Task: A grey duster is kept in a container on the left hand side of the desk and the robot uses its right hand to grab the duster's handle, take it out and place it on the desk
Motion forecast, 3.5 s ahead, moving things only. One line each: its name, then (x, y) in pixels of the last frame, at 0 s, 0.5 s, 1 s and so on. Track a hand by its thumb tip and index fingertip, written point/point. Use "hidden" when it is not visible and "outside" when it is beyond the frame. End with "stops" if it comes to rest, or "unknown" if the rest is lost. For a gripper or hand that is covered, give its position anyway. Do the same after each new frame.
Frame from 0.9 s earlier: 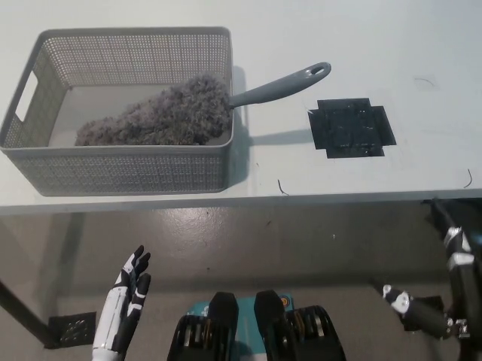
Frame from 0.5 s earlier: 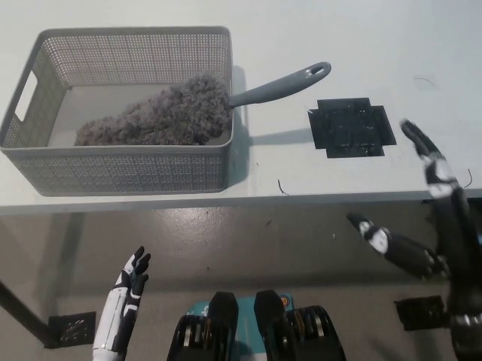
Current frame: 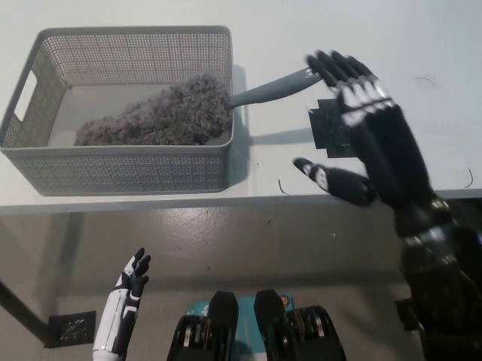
grey fluffy duster: (193, 110) (193, 110) (193, 110) (178, 100) (182, 72) (187, 56) (262, 17) (366, 5)
left robot hand: (145, 277)/(143, 249) (150, 278)/(145, 250) (159, 283)/(157, 246) (156, 280)/(158, 241) (160, 280)/(160, 241) (169, 281)/(162, 242) (176, 283)/(165, 243) (181, 286)/(173, 245)
right robot hand: (294, 161)/(308, 59) (253, 127)/(224, 43) (265, 90)/(219, 15) (303, 94)/(285, 57) (306, 120)/(296, 87) (304, 122)/(302, 89) (319, 103)/(316, 83) (359, 37)/(357, 20)

